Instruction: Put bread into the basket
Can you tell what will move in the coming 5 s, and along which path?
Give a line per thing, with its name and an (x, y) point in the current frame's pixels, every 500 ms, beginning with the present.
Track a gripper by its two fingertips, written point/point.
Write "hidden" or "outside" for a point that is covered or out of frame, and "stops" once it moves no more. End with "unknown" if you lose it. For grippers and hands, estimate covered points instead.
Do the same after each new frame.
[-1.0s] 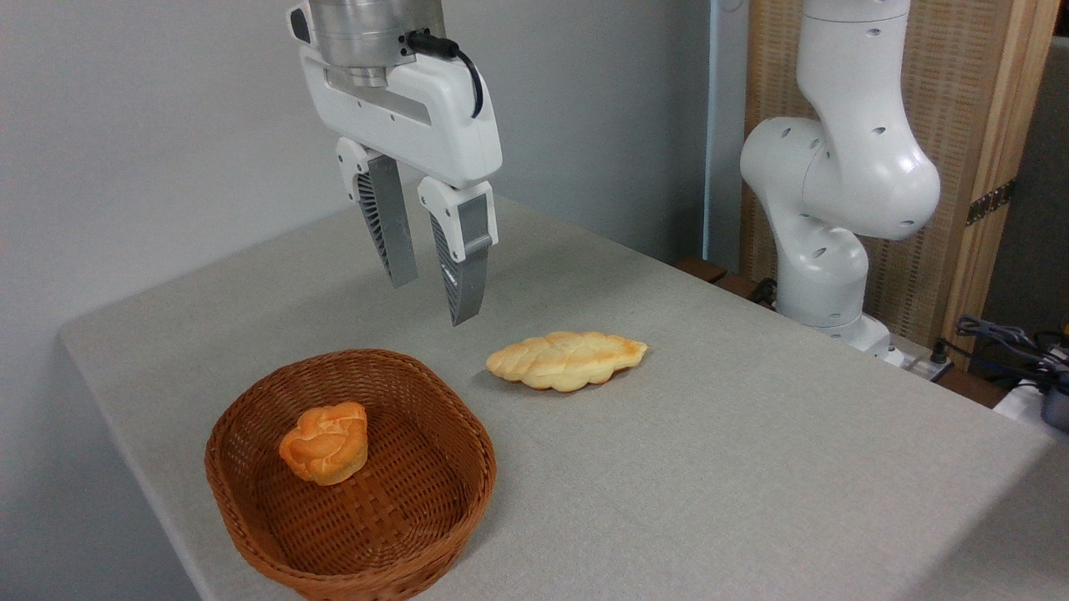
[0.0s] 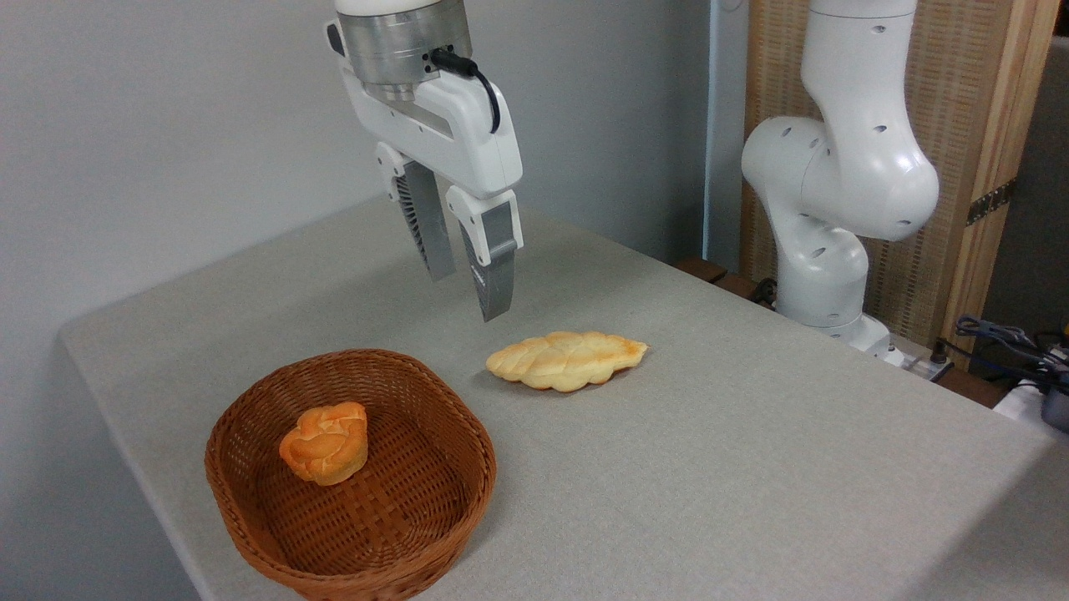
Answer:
long pale braided bread: (566, 361) (566, 361) (566, 361) (566, 361) (560, 358) (555, 356) (563, 361) (563, 361) (563, 361) (563, 361) (533, 304)
white gripper with gray fingers: (496, 316)/(441, 275) (532, 333)/(492, 292) (568, 351)/(542, 309) (605, 369)/(593, 326) (592, 374)/(582, 330) (580, 379)/(571, 334) (571, 379)/(568, 332) (576, 384)/(571, 337) (576, 376)/(573, 344) (576, 371)/(573, 351) (553, 314)/(550, 294)

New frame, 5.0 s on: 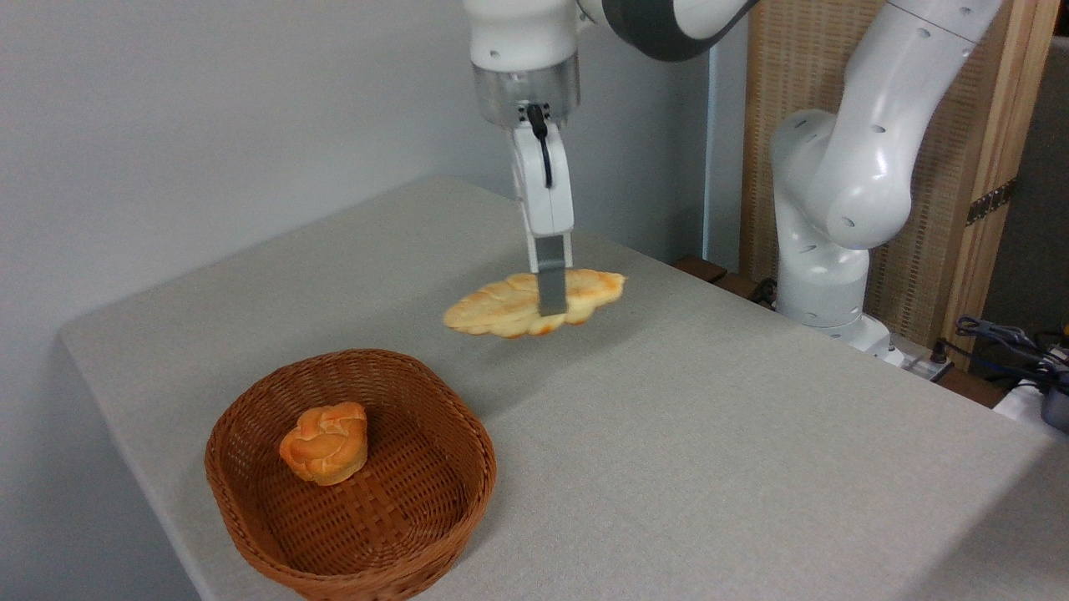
long pale braided bread: (533, 304) (429, 344) (412, 407) (395, 470) (384, 507) stops
white gripper with gray fingers: (553, 314)/(550, 294) (459, 356)/(446, 329) (428, 383)/(411, 345) (396, 411)/(377, 361) (396, 404)/(367, 349) (442, 347)/(394, 295) (471, 337)/(418, 294) (476, 341)/(421, 301) (467, 343)/(410, 301) (457, 340)/(400, 300) (451, 339)/(394, 299)

